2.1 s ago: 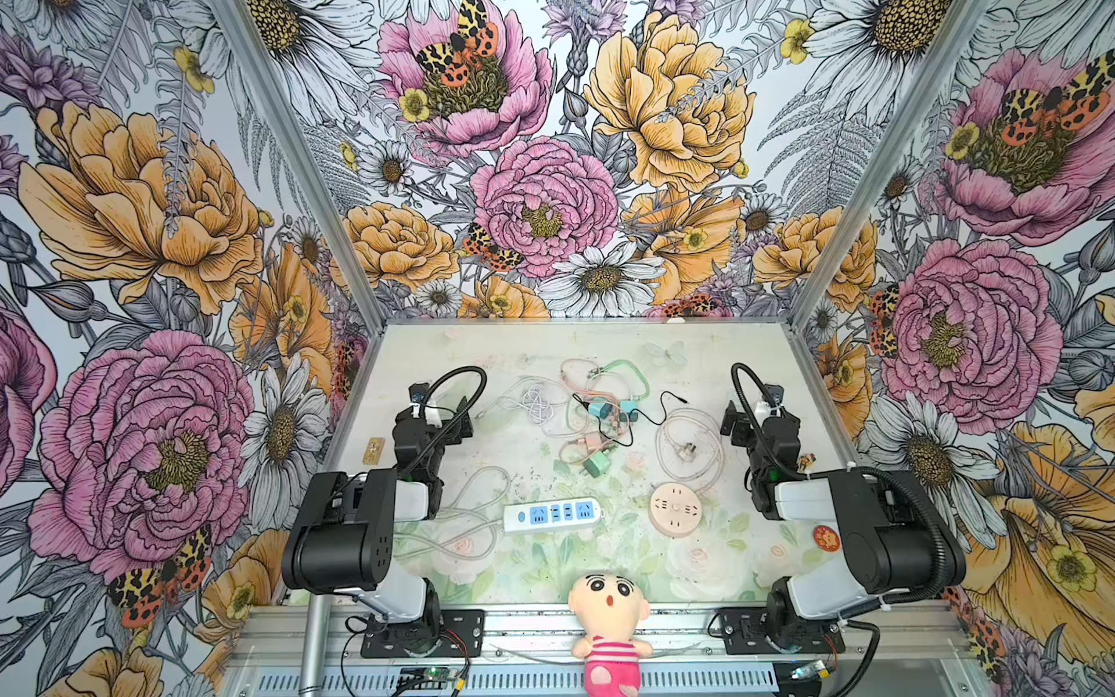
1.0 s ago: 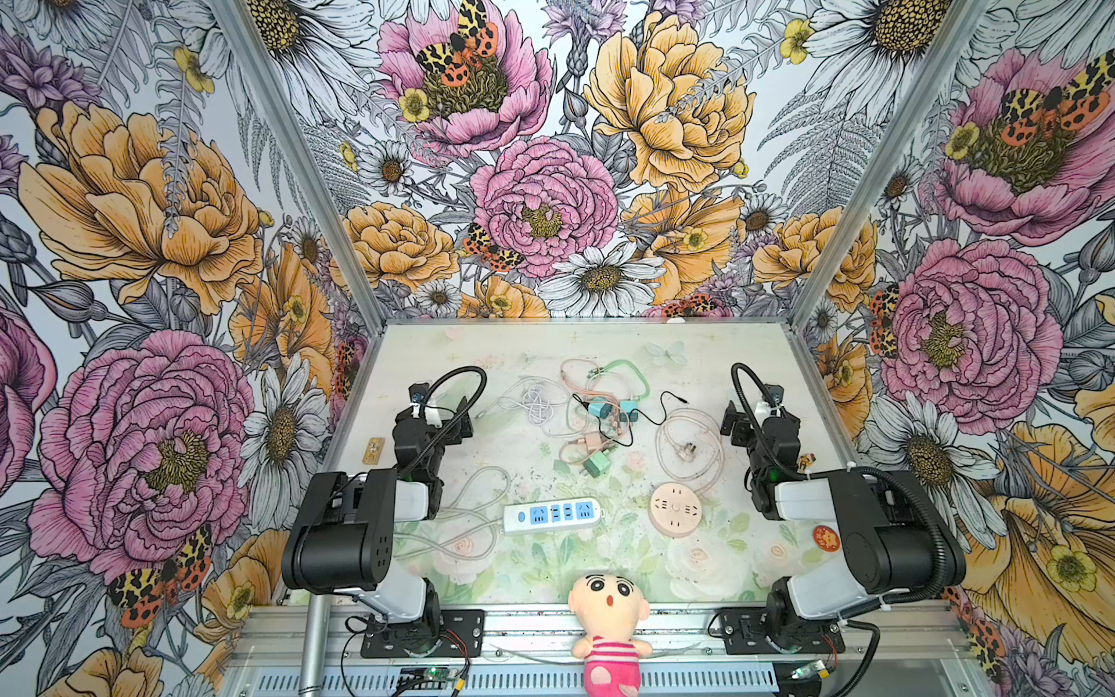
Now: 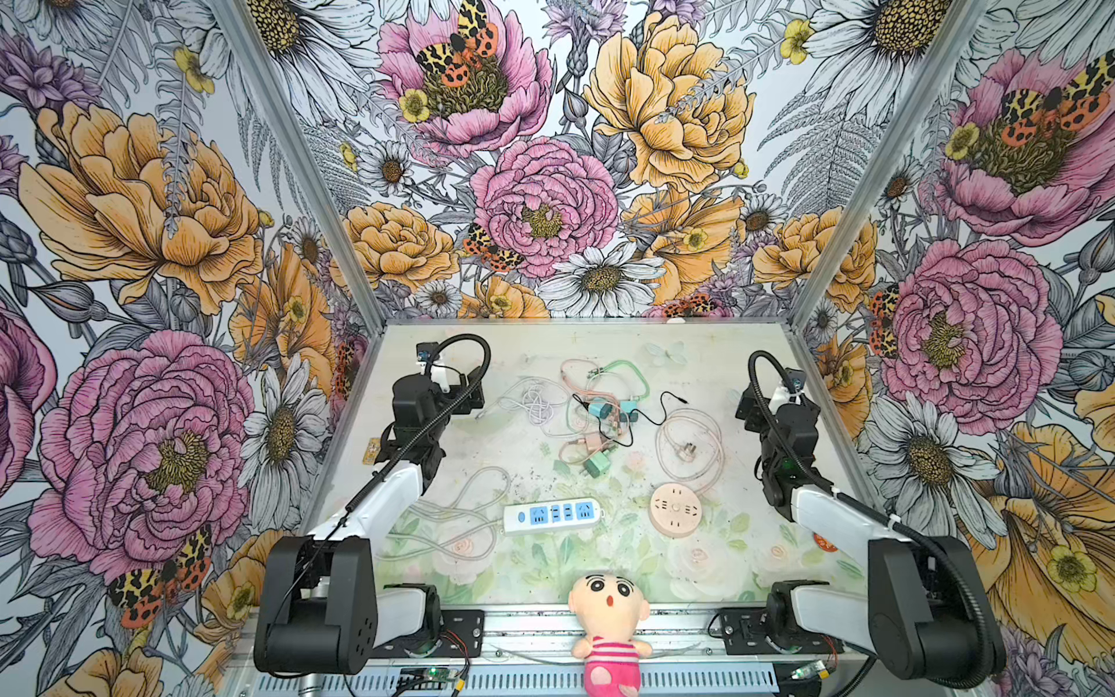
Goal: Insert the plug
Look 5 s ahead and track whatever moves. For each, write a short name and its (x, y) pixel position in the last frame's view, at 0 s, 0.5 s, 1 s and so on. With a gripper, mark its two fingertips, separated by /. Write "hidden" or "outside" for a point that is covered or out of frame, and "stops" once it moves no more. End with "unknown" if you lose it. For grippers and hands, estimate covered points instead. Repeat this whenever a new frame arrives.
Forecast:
white coiled cable: (537, 408) (537, 408) (537, 408) (537, 408) (537, 408) (538, 408) (526, 409) (497, 413) stops
left gripper: (449, 399)/(479, 403) (483, 393)/(510, 397) (495, 395)/(520, 399) (511, 395)/(536, 399) (530, 398)/(554, 401) (538, 402)/(558, 403) (527, 406)/(541, 406) (498, 409)/(510, 409) (487, 403)/(509, 400) (517, 398)/(542, 397) (524, 398)/(549, 397)
right gripper: (739, 411)/(763, 404) (751, 397)/(769, 384) (732, 399)/(745, 378) (717, 401)/(728, 380) (708, 410)/(717, 387) (703, 411)/(711, 389) (699, 413)/(706, 390) (693, 411)/(700, 389) (686, 414)/(693, 389) (653, 418)/(656, 393) (618, 424)/(615, 398)

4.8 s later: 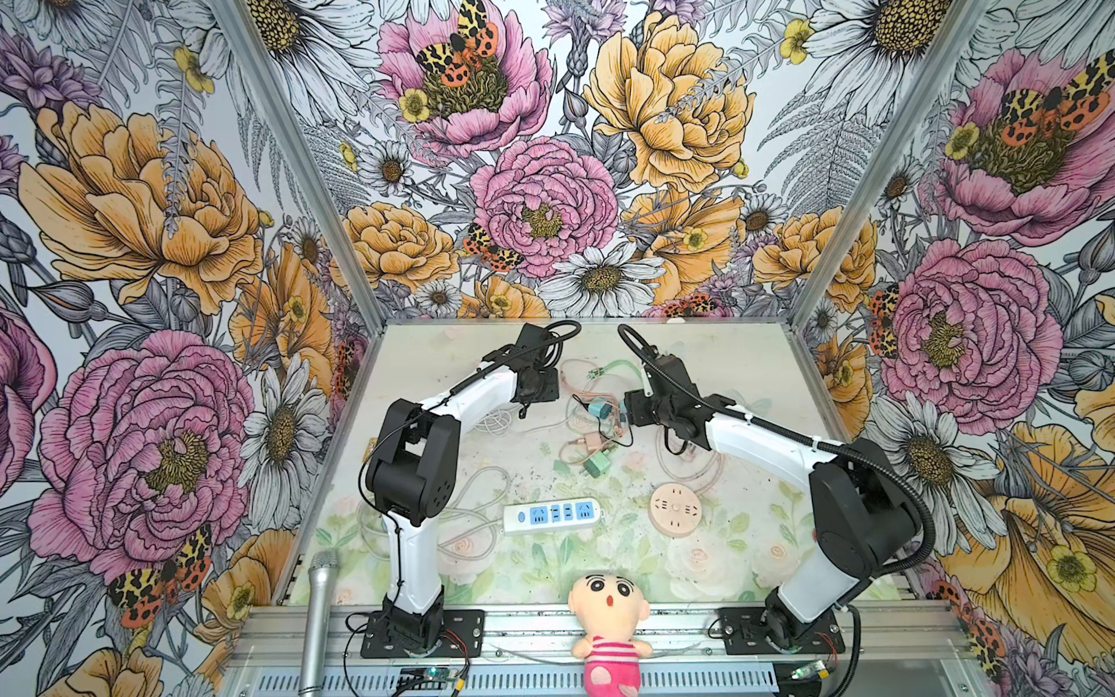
pink cable: (580, 383) (580, 383) (580, 383) (583, 383) (605, 384) (632, 390) (646, 387) stops
left gripper: (531, 397)/(556, 397) (514, 399)/(540, 397) (509, 399)/(535, 397) (509, 400)/(535, 400) (509, 403)/(535, 403) (514, 405)/(540, 404) (542, 415)/(563, 404) (561, 427)/(580, 416) (580, 443)/(594, 430) (587, 442)/(602, 430) (596, 446)/(610, 434)
right gripper: (629, 422)/(627, 396) (603, 427)/(596, 403) (598, 422)/(591, 401) (600, 413)/(596, 398) (615, 393)/(611, 383) (639, 388)/(636, 379) (659, 378)/(657, 369) stops

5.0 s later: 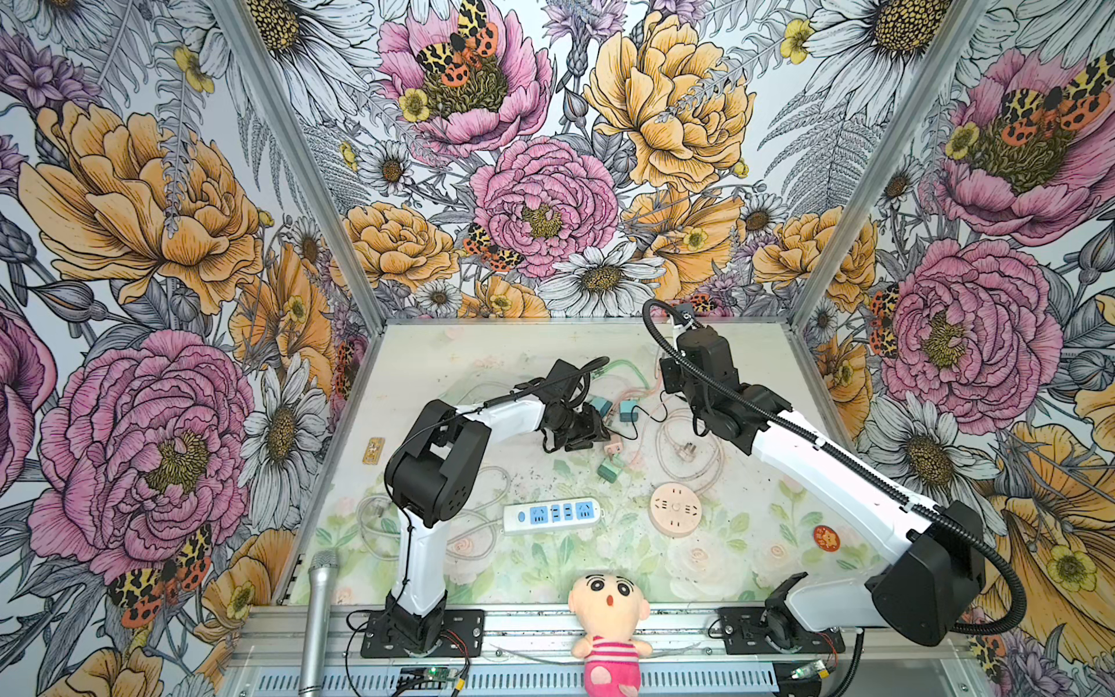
pink charger plug: (611, 444) (611, 447) (611, 446) (611, 443) (605, 437) (588, 426) (565, 430) (538, 425) (518, 413) (492, 408) (469, 408)
pink cable: (652, 385) (652, 385) (652, 385) (653, 388) (649, 391) (638, 392) (623, 390) (608, 381) (580, 369) (543, 368) (513, 372)
green charger plug: (610, 469) (613, 469) (615, 467) (616, 466) (614, 458) (606, 440) stops
left gripper: (596, 446)/(610, 434) (602, 448)/(617, 437) (605, 448)/(620, 439) (605, 445)/(621, 439) (598, 438)/(615, 435) (581, 426)/(599, 424) (557, 431)/(576, 429) (531, 427)/(549, 424) (512, 415)/(529, 410) (488, 413)/(504, 404) (466, 415)/(481, 403)
right gripper: (666, 376)/(664, 368) (666, 376)/(664, 368) (664, 380)/(662, 371) (665, 384)/(663, 376) (661, 385)/(660, 377) (651, 381)/(649, 373) (636, 370)/(634, 362) (613, 352)/(612, 343) (584, 330)/(583, 322) (547, 326)/(546, 318) (514, 333)/(512, 324)

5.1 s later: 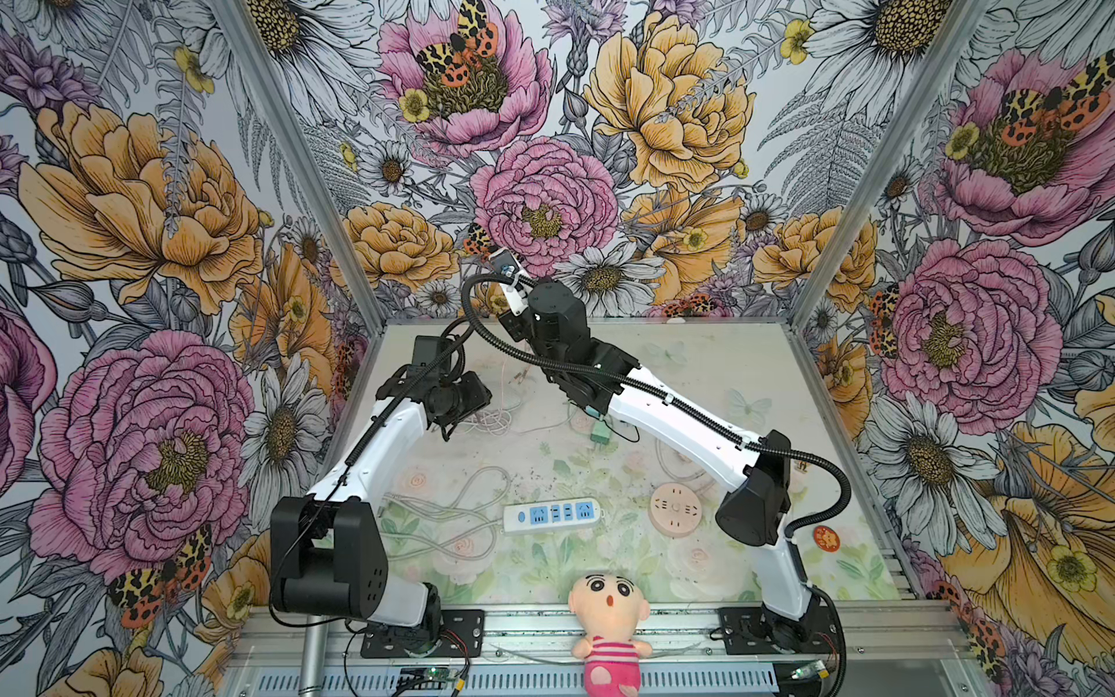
pink charger plug: (469, 408) (474, 404) (507, 397) (509, 376) (498, 361) (495, 340) (480, 352) (467, 363) (458, 366) (455, 368) (450, 377)
pink cable: (509, 371) (498, 394) (512, 380) (523, 371) (521, 364) (523, 359) (526, 361) (528, 362) (527, 362) (519, 363) (502, 367)
white coiled cable: (493, 418) (493, 418) (493, 418) (493, 418) (493, 418) (493, 418) (493, 418) (492, 418) (491, 419) (506, 419) (551, 416)
left gripper: (465, 415)/(481, 403) (470, 411)/(486, 399) (502, 404)/(517, 394) (505, 383)/(519, 371) (495, 366)/(507, 354) (493, 345)/(507, 331) (479, 360)/(492, 346) (467, 372)/(477, 358) (458, 374)/(469, 360) (457, 375)/(468, 361) (452, 386)/(462, 370)
right gripper: (510, 331)/(509, 322) (500, 350)/(498, 342) (512, 357)/(510, 348) (531, 378)/(526, 366) (528, 413)/(517, 394) (533, 429)/(521, 406) (513, 443)/(501, 420) (494, 452)/(483, 428) (486, 438)/(480, 420) (510, 435)/(507, 425) (554, 432)/(553, 422)

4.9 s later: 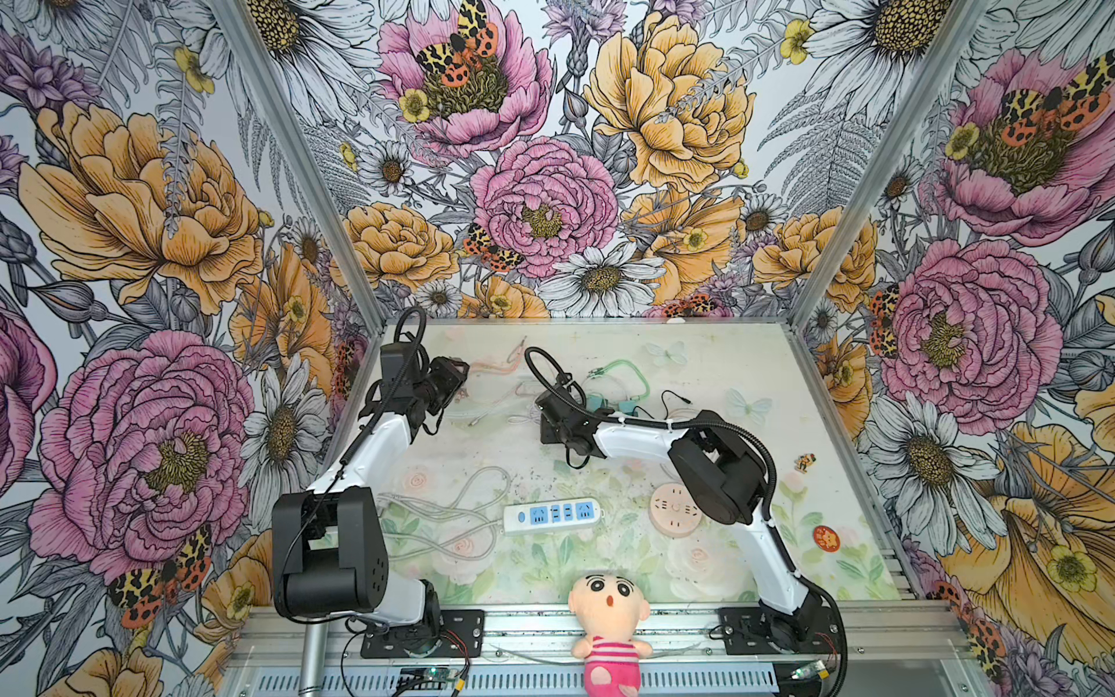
pink charger plug: (451, 375) (446, 387) (438, 393) (429, 388) (425, 382) (427, 380) (428, 378) (430, 377) (432, 376) (429, 378) (455, 397)
white coiled cable: (545, 416) (575, 415) (572, 416) (569, 419) (568, 420) (568, 420) (568, 420) (568, 420) (568, 420) (573, 417) (587, 411)
teal charger plug: (596, 404) hidden hidden hidden hidden hidden hidden hidden hidden (624, 401) (624, 401)
teal adapter with black cable: (627, 409) (648, 403) (651, 401) hidden hidden hidden hidden hidden hidden (652, 401) (652, 401)
left gripper: (453, 383)/(463, 368) (446, 396)/(456, 380) (438, 402)/(450, 386) (429, 396)/(440, 381) (425, 391)/(435, 375) (427, 389)/(437, 373) (428, 387)/(439, 372) (430, 385)/(440, 370) (432, 385)/(442, 369) (429, 387)/(439, 371) (453, 406)/(465, 390)
right gripper: (545, 434)/(544, 423) (591, 423)/(589, 415) (597, 419)/(595, 399) (578, 411)/(573, 389) (562, 403)/(555, 381) (558, 403)/(549, 380) (556, 403)/(547, 380) (556, 401)/(548, 383) (559, 396)/(553, 385) (579, 388)/(574, 379) (606, 392)/(601, 383)

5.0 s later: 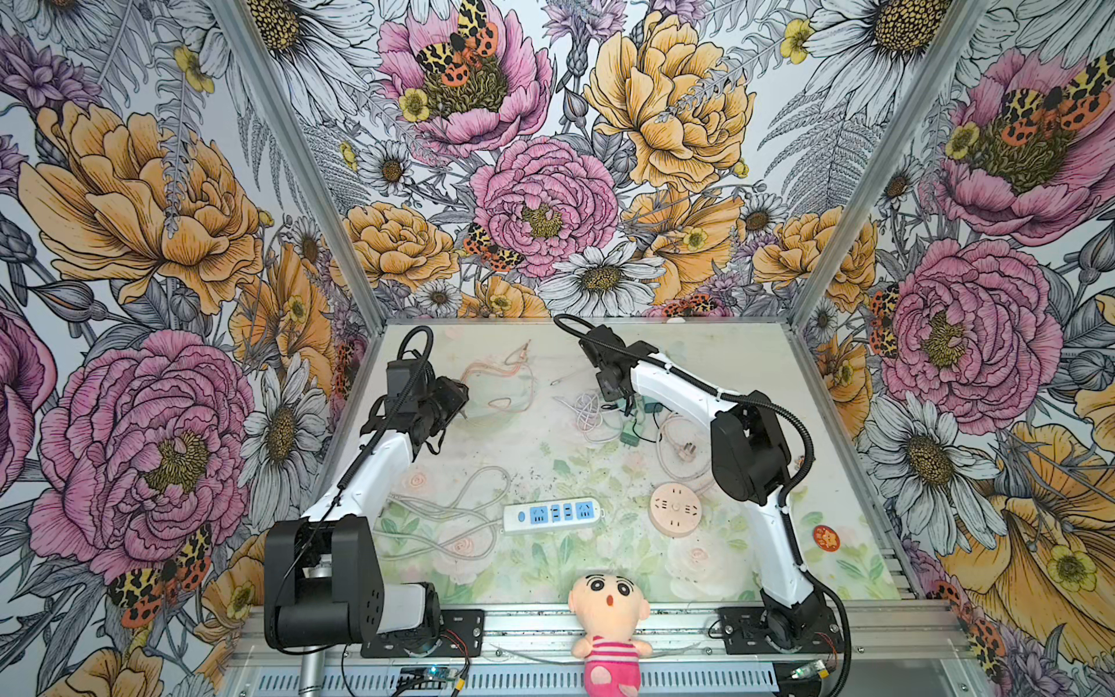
pink charger plug: (455, 397) (498, 409) (547, 397) (559, 430) stops
pink cable: (497, 373) (505, 376) (509, 376) (509, 376) (510, 378) stops
left gripper: (453, 406)/(465, 390) (495, 416)/(509, 404) (540, 403)/(557, 397) (551, 436)/(570, 430) (524, 432)/(551, 423) (498, 428)/(532, 416) (489, 423)/(523, 409) (484, 419)/(517, 403) (485, 417)/(518, 400) (495, 419)/(528, 403) (505, 421)/(538, 405)
right gripper: (606, 392)/(601, 383) (638, 401)/(631, 383) (669, 404)/(662, 383) (686, 411)/(679, 389) (657, 418)/(652, 394) (628, 425)/(624, 400) (609, 432)/(602, 406) (592, 437)/(582, 413) (585, 442)/(573, 417) (593, 444)/(581, 418) (601, 446)/(589, 420)

